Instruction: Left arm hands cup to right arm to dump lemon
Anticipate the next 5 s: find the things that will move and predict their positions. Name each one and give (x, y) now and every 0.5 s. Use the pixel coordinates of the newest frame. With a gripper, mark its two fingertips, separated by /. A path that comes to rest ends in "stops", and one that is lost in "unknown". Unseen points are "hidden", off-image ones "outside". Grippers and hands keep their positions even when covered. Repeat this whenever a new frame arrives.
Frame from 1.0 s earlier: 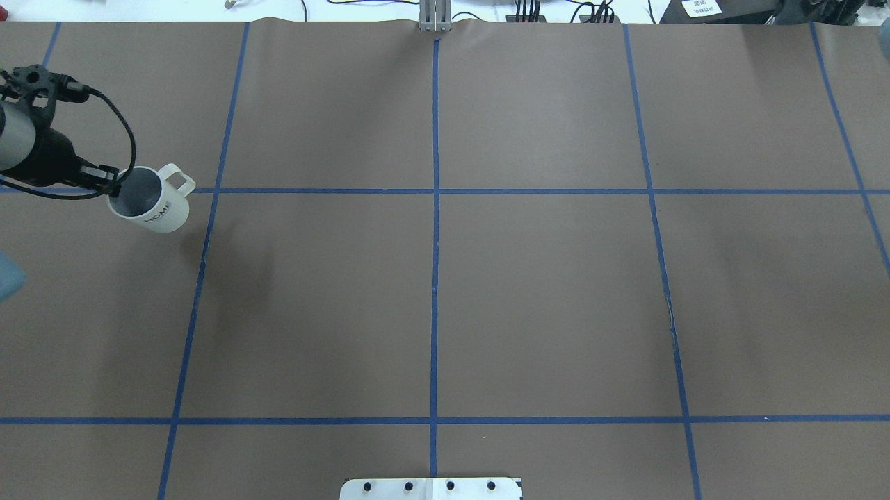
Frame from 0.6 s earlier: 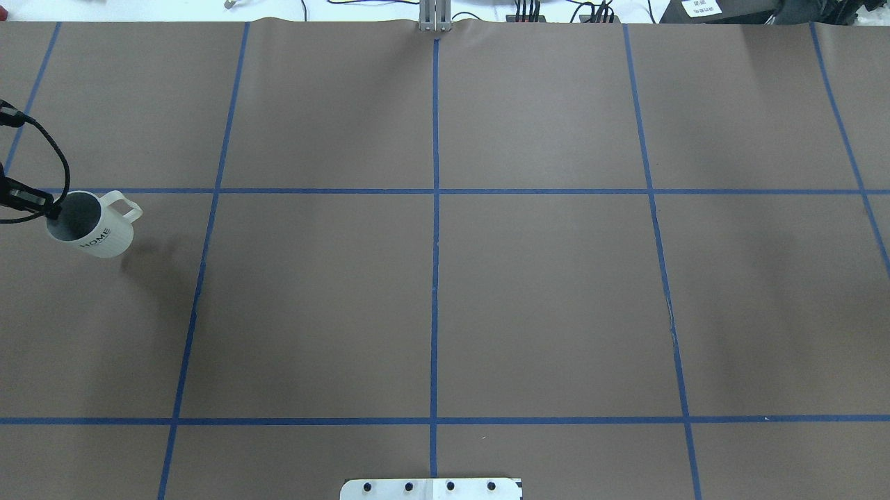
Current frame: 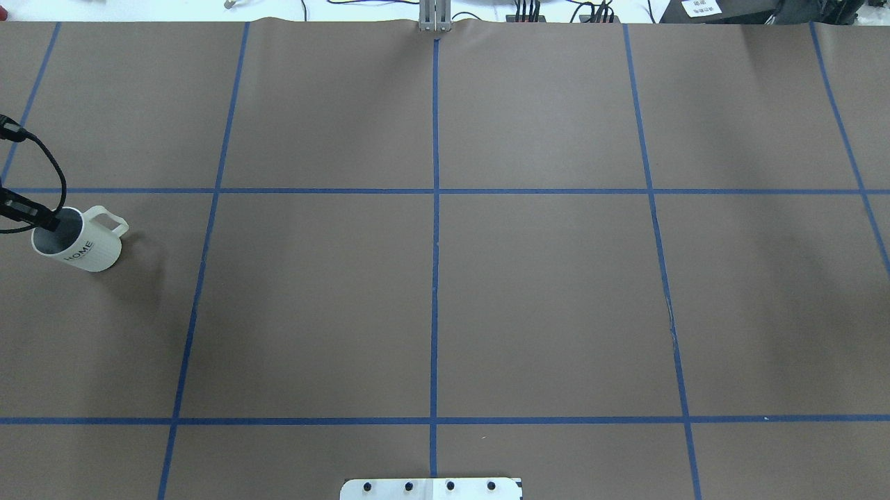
robot's left gripper: (44, 220)/(51, 223) outside/(18, 197) outside outside outside outside outside stops

